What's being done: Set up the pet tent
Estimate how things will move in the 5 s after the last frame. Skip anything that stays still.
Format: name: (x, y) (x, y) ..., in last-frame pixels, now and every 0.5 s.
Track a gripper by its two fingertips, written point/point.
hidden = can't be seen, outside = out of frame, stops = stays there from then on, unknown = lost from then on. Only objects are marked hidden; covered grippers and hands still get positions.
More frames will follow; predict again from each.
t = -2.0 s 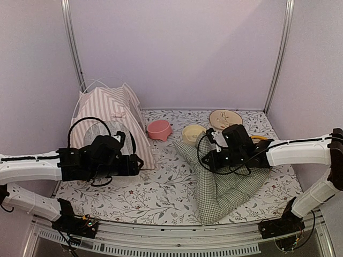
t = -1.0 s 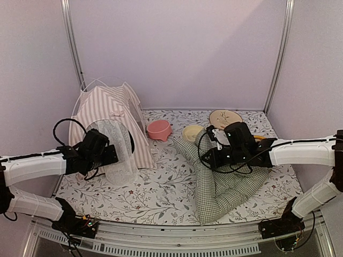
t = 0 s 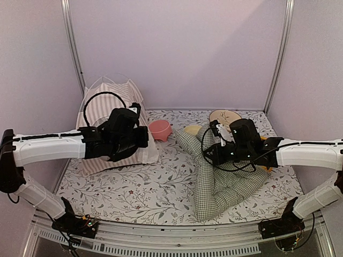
pink striped pet tent: (115, 131) (123, 139) (123, 140) (121, 138) (119, 136) (119, 136) (119, 135) (113, 134) (111, 133) stops
green checked cushion: (221, 173) (221, 171) (222, 172) (220, 175) (216, 178) (217, 175) (214, 172) stops
robot's left gripper: (146, 133)/(146, 133) (166, 105)/(166, 105) (164, 104)/(165, 103) (157, 92)/(160, 91) (165, 113)/(182, 115) (158, 135)/(175, 138) (137, 153)/(153, 153) (114, 158)/(132, 157) (114, 153)/(132, 150) (105, 150)/(123, 147) (112, 143)/(114, 143)
robot's right gripper: (204, 153)/(204, 153) (206, 151)/(206, 151) (206, 152)/(206, 152) (204, 156)/(204, 156) (200, 160)/(200, 160) (201, 154)/(201, 154) (197, 153)/(197, 153) (197, 152)/(197, 152) (198, 152)/(198, 152) stops

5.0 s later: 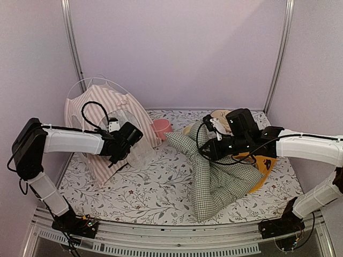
pink striped pet tent: (110, 132) (113, 133) (119, 139) (119, 139) (118, 139) (119, 139) (120, 138) (123, 140) stops
green checked cushion: (215, 171) (215, 172) (212, 176) (197, 186) (171, 169) (175, 156) (171, 162) (174, 163) (172, 165) (170, 166) (167, 167)
robot's left gripper: (113, 143)/(114, 143) (140, 133)/(140, 133) (147, 106)/(147, 106) (150, 105)/(150, 105) (152, 105)/(152, 105) (152, 102)/(152, 102) (159, 102)/(159, 102) (168, 105)/(168, 105) (180, 112)/(180, 112) (165, 126)/(172, 128) (127, 106)/(139, 105)
robot's right gripper: (200, 151)/(200, 151) (200, 151)/(200, 151) (193, 161)/(194, 161) (183, 181)/(183, 180) (159, 154)/(159, 154) (163, 139)/(163, 139) (158, 148)/(158, 148) (153, 147)/(153, 147) (147, 148)/(147, 148) (142, 151)/(143, 151) (141, 152)/(141, 152)

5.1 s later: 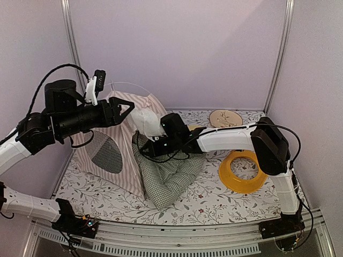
pink striped pet tent: (123, 142) (123, 141) (124, 137) (126, 132) (133, 128) (136, 131) (131, 140) (135, 140) (136, 141) (137, 140) (134, 142)
green checked cushion: (167, 167) (167, 167) (167, 167) (165, 164) (167, 164) (169, 167) (168, 173) (172, 178) (170, 178) (163, 170) (157, 164)
robot's left gripper: (122, 108)/(134, 105) (121, 115)/(130, 114) (133, 117)/(133, 117) (143, 109)/(143, 109) (128, 107)/(128, 107) (134, 115)/(135, 115) (133, 121)/(133, 121) (132, 122)/(132, 122) (132, 122)/(132, 122) (134, 123)/(134, 123) (140, 124)/(140, 124)
robot's right gripper: (141, 152)/(141, 152) (141, 152)/(141, 152) (140, 150)/(140, 150) (140, 134)/(140, 134) (138, 138)/(138, 138) (144, 138)/(144, 138) (142, 144)/(151, 142) (157, 157)/(171, 151) (176, 161)/(192, 153) (171, 156)/(171, 156) (155, 134)/(156, 134)

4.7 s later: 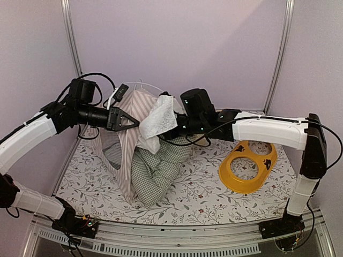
green checked cushion: (159, 163) (155, 165) (162, 167) (165, 167) (165, 167) (165, 167) (166, 167) (165, 167) (163, 167) stops
robot's left gripper: (139, 125)/(139, 125) (140, 124)/(140, 124) (135, 123)/(135, 123) (132, 123)/(134, 122) (117, 120)/(125, 124) (141, 136)/(150, 149) (151, 139)/(156, 145) (143, 131)/(143, 131) (122, 118)/(122, 118) (118, 119)/(118, 119) (124, 122)/(124, 122)
robot's right gripper: (156, 129)/(156, 129) (155, 135)/(156, 135) (160, 136)/(171, 135) (169, 148)/(180, 145) (152, 137)/(158, 136) (143, 133)/(148, 132) (143, 135)/(148, 134) (158, 130)/(166, 129) (155, 154)/(165, 151) (156, 159)/(165, 156) (153, 159)/(163, 155)

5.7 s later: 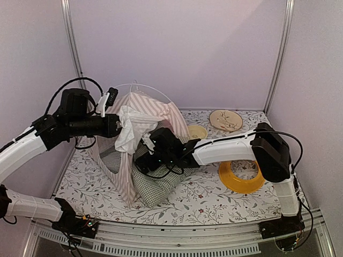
green checked cushion: (161, 169) (160, 170) (160, 167) (164, 170) (168, 171) (169, 171) (170, 171) (169, 166) (167, 159) (165, 161) (165, 162)
robot's left gripper: (130, 125)/(130, 125) (133, 127)/(133, 127) (136, 130)/(136, 130) (135, 130)/(135, 130) (135, 130)/(135, 130) (135, 130)/(135, 130) (136, 130)/(136, 130) (136, 130)/(136, 130) (140, 132)/(140, 132) (136, 129)/(136, 129) (134, 129)/(134, 129)
robot's right gripper: (135, 165)/(152, 153) (146, 163)/(146, 163) (140, 144)/(140, 144) (148, 164)/(157, 162) (145, 159)/(156, 154) (144, 175)/(155, 166) (144, 179)/(156, 169) (151, 172)/(152, 171) (136, 150)/(137, 150) (138, 164)/(144, 163) (146, 158)/(157, 154)

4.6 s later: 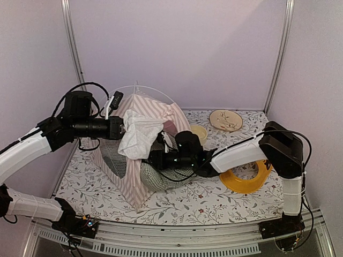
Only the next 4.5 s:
green checked cushion: (165, 162) (165, 162) (165, 161) (163, 161) (156, 159) (150, 158) (149, 157) (150, 157) (150, 157) (146, 156)
robot's right gripper: (140, 161)/(148, 160) (150, 154)/(162, 149) (173, 148)/(188, 144) (167, 154)/(173, 152) (152, 142)/(152, 142) (154, 144)/(154, 144) (156, 150)/(166, 150) (159, 156)/(171, 153) (153, 165)/(162, 159) (144, 154)/(144, 154)

